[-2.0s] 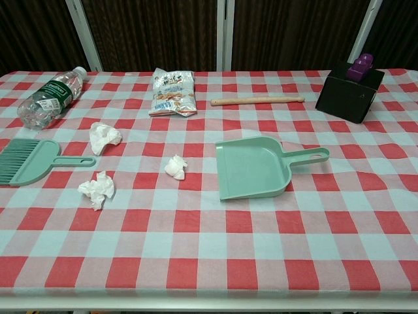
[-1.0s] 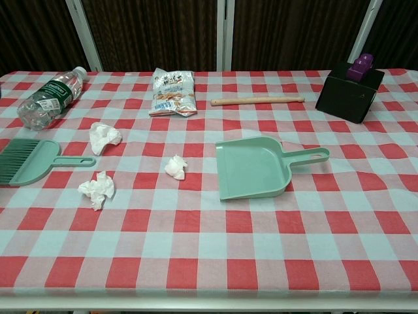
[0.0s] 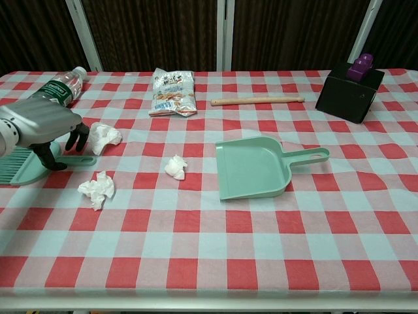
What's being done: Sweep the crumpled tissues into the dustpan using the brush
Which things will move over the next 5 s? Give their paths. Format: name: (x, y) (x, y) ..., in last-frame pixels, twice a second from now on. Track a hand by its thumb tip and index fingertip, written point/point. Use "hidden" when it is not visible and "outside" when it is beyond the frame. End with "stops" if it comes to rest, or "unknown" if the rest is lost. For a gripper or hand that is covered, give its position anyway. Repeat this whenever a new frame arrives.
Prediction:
green hand brush: (36, 162) (37, 162) (39, 160) (21, 146) (13, 143) (11, 148) (11, 148) (20, 141) (60, 132) (104, 137) (144, 142)
green dustpan: (260, 167) (260, 167) (260, 167) (260, 167) (260, 167) (260, 167) (258, 166) (251, 149) (239, 158) (218, 155) (203, 154)
crumpled white tissue: (104, 137) (104, 137) (104, 137) (104, 137) (104, 137) (104, 137) (104, 137) (104, 137) (104, 137) (115, 137) (138, 140)
crumpled white tissue: (97, 190) (97, 190) (97, 190) (97, 190) (97, 190) (97, 190) (97, 190) (97, 190) (97, 190) (97, 190) (107, 195)
small crumpled white tissue: (176, 167) (176, 167) (176, 167) (176, 167) (176, 167) (176, 167) (176, 167) (176, 167) (176, 167) (175, 167) (165, 165)
left robot hand: (66, 167)/(78, 150) (67, 171)/(80, 155) (72, 162)/(80, 150) (51, 142)/(53, 128) (41, 137)/(40, 123) (39, 142)/(39, 128) (39, 142)/(38, 128) (45, 124)/(44, 111) (79, 113)/(78, 103) (127, 114)/(125, 108) (164, 115)/(164, 107)
right robot hand: outside outside outside (366, 141)/(347, 97) (333, 154)/(315, 125) (309, 163)/(293, 147) (302, 160)/(289, 146) (297, 138)/(284, 126) (281, 144)/(270, 133) (258, 142)/(247, 132) (243, 141)/(233, 131)

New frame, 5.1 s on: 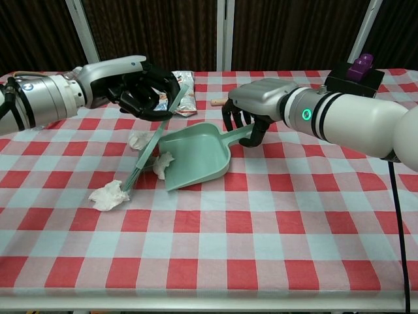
green hand brush: (152, 143) (121, 126) (89, 153) (114, 171) (153, 156) (168, 140) (125, 118) (118, 114) (150, 122) (171, 123) (159, 120)
green dustpan: (200, 154) (205, 154) (206, 163) (198, 166) (191, 164) (194, 159) (207, 149) (212, 138) (206, 135) (197, 139) (196, 143)
crumpled white tissue: (142, 141) (143, 142) (143, 142) (143, 142) (141, 139) (144, 137) (146, 136) (146, 136) (155, 136) (180, 137) (187, 143)
crumpled white tissue: (108, 196) (108, 196) (108, 196) (119, 195) (148, 184) (162, 183) (148, 179) stops
small crumpled white tissue: (163, 165) (164, 167) (164, 167) (161, 167) (158, 165) (175, 157) (185, 149) (191, 138) (190, 133) (198, 131) (200, 131)
left robot hand: (171, 115)/(171, 107) (137, 92)/(137, 80) (108, 128)/(104, 118) (142, 148)/(138, 138) (182, 130)/(177, 121) (192, 109)/(186, 101) (143, 85)/(138, 77) (136, 83)/(132, 74) (168, 89)/(165, 81) (187, 84)/(184, 75) (174, 80)/(171, 71)
right robot hand: (240, 141)/(230, 131) (246, 139)/(234, 130) (248, 145)/(235, 136) (238, 148)/(227, 139) (233, 146)/(221, 137) (235, 142)/(224, 132) (247, 133)/(237, 123) (250, 125)/(241, 115) (244, 123)/(236, 113) (236, 128)/(229, 118) (233, 130)/(226, 120)

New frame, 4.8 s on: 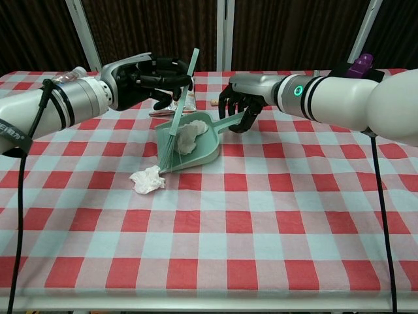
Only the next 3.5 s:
green hand brush: (175, 121) (135, 119) (114, 150) (155, 152) (167, 139) (169, 126) (117, 126) (96, 135)
green dustpan: (193, 139) (200, 148) (202, 156) (189, 161) (189, 161) (189, 164) stops
crumpled white tissue: (185, 139) (190, 148) (192, 156) (180, 159) (186, 153) stops
crumpled white tissue: (148, 179) (150, 181) (150, 181) (161, 181) (176, 176) (185, 174) stops
small crumpled white tissue: (198, 128) (203, 134) (203, 139) (190, 143) (197, 153) (203, 161) stops
left robot hand: (191, 80)/(187, 71) (149, 81)/(146, 71) (131, 118)/(129, 108) (170, 118)/(166, 109) (184, 103)/(179, 93) (184, 89)/(179, 79) (139, 101)/(136, 91) (107, 103)/(119, 78)
right robot hand: (230, 128)/(223, 118) (238, 133)/(230, 124) (241, 137)/(230, 128) (228, 142)/(217, 133) (227, 144)/(217, 134) (229, 147)/(209, 115) (268, 116)/(245, 67) (319, 97)/(293, 44)

